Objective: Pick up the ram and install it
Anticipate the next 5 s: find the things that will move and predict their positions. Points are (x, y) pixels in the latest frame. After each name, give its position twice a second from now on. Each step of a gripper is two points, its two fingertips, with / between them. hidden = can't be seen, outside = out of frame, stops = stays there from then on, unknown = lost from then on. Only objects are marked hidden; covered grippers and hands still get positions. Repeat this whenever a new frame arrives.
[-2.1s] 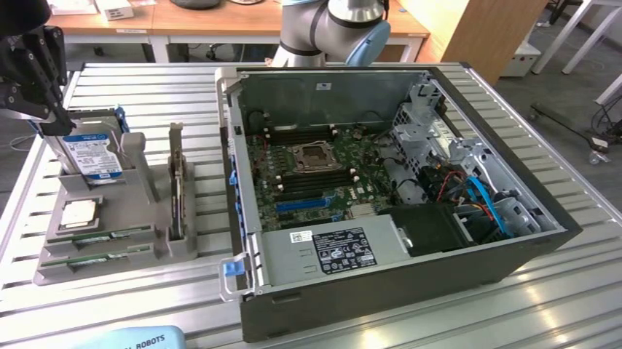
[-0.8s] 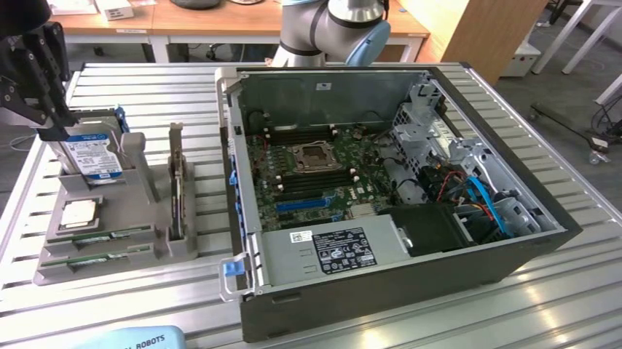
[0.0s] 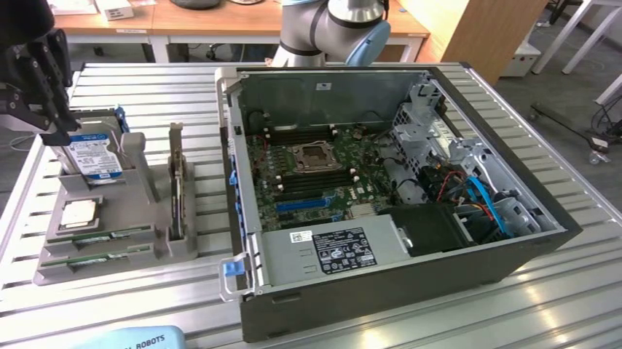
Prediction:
gripper: (67, 129)/(61, 141) (69, 133)/(63, 146) (71, 137)/(65, 150) (73, 141)/(68, 154) (75, 145)/(70, 158) (77, 149)/(72, 161) (79, 153)/(74, 165) (81, 157)/(76, 169) (83, 161)/(78, 173) (85, 164)/(80, 176) (87, 168)/(82, 180)

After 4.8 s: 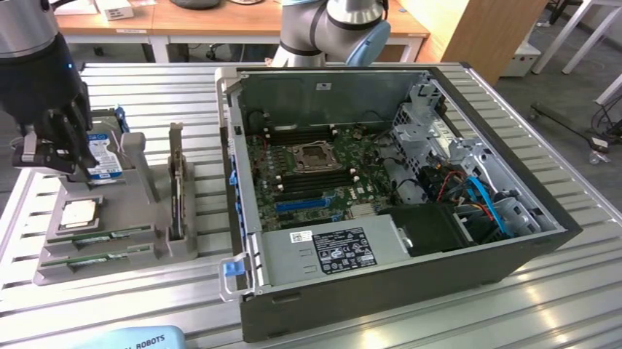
gripper: (86, 166)/(81, 178) (88, 170)/(83, 181) (90, 172)/(85, 184) (91, 175)/(87, 187) (92, 178)/(88, 190) (93, 179)/(88, 190) (92, 181)/(88, 193) (91, 186)/(86, 198) (89, 191)/(85, 204) (88, 197)/(83, 210) (87, 200)/(82, 214)

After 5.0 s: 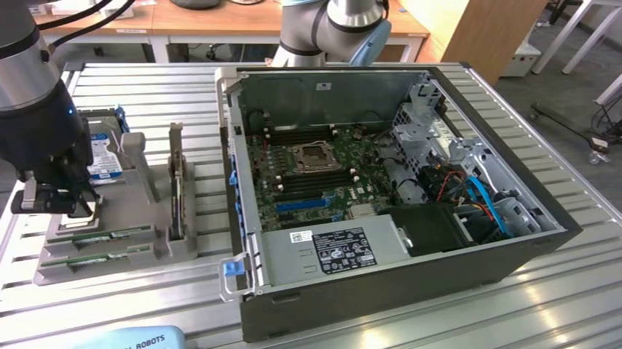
gripper: (87, 200)/(82, 214) (87, 200)/(82, 214) (87, 202)/(83, 215) (92, 209)/(87, 222) (94, 212)/(89, 225) (95, 215)/(91, 227) (96, 215)/(91, 228) (95, 218)/(91, 231) (94, 222)/(90, 235) stops

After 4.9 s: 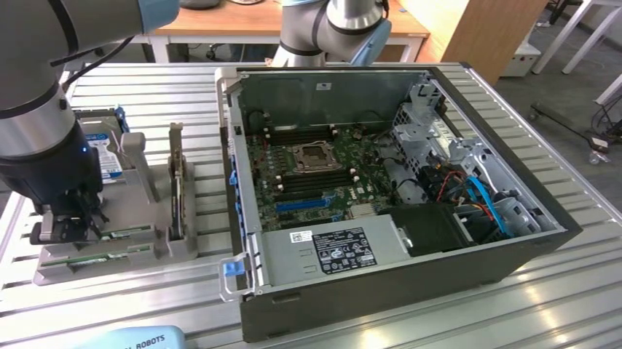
gripper: (96, 224)/(92, 237) (98, 227)/(94, 240) (100, 229)/(96, 242) (100, 230)/(96, 243) (100, 231)/(97, 244) (100, 232)/(97, 245) (100, 234)/(96, 247) (100, 236)/(97, 249) (102, 238)/(98, 251) stops

